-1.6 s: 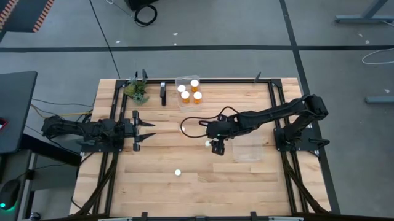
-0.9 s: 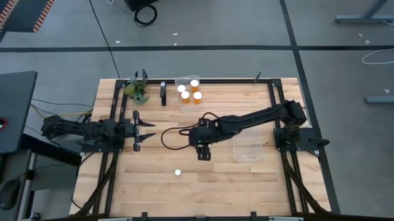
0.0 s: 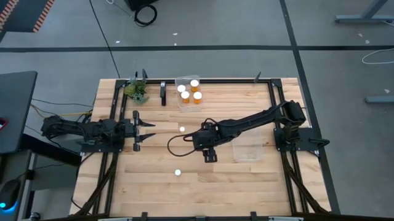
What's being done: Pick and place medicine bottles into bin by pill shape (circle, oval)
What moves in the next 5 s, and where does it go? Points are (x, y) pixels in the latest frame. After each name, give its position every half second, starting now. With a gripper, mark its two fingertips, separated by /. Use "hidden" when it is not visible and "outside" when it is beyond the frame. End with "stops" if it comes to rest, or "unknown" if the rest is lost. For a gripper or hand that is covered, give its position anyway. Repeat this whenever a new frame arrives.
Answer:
robot's right gripper: (203, 151)/(202, 140) (205, 151)/(204, 141) (206, 150)/(205, 141) (206, 149)/(205, 141) (206, 147)/(205, 142) (206, 147)/(205, 142) (207, 146)/(206, 141) (208, 145)/(207, 140) (211, 141)/(211, 136) (223, 134)/(224, 129) (241, 134)/(242, 129)

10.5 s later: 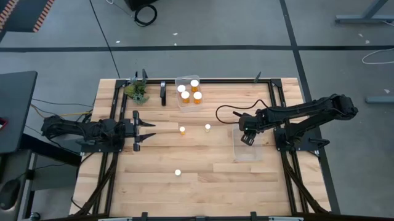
robot's right gripper: (246, 132)/(249, 127) (246, 132)/(249, 127) (242, 131)/(245, 126) (232, 127)/(235, 122) (223, 126)/(226, 120) (223, 125)/(226, 120) (222, 127)/(224, 122) (221, 128)/(223, 122) (219, 132)/(221, 126) (216, 135)/(218, 129) (205, 141)/(206, 134)

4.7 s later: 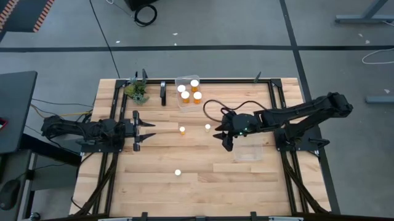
robot's right gripper: (213, 136)/(215, 130) (199, 142)/(201, 135) (190, 144)/(191, 136) (191, 140)/(192, 133) (196, 134)/(196, 125) (201, 132)/(201, 123) (204, 132)/(204, 124) (205, 132)/(206, 125) (206, 131)/(206, 126) (209, 133)/(209, 128) (213, 138)/(214, 133)

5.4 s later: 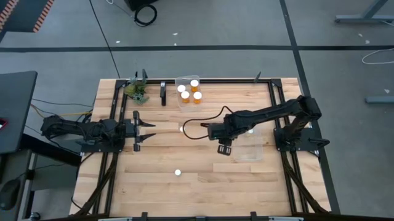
robot's right gripper: (222, 141)/(223, 136) (237, 137)/(239, 132) (238, 137)/(241, 133) (235, 136)/(237, 132) (236, 137)/(238, 133) (236, 137)/(238, 132) (234, 135)/(236, 130) (224, 132)/(226, 127) (208, 140)/(210, 134) (189, 140)/(189, 134) (180, 137)/(180, 128)

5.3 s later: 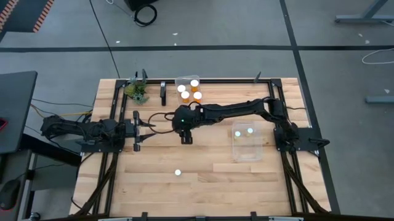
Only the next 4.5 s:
small amber medicine bottle: hidden hidden hidden hidden hidden hidden (220, 138) (228, 142) (236, 145) (241, 147)
robot's right gripper: (177, 133)/(176, 124) (179, 134)/(178, 125) (180, 134)/(180, 127) (181, 133)/(181, 128) (186, 131)/(186, 125) (198, 132)/(198, 126) (220, 137)/(222, 132) (235, 140)/(237, 135) (240, 143)/(242, 138) (239, 147)/(241, 142)

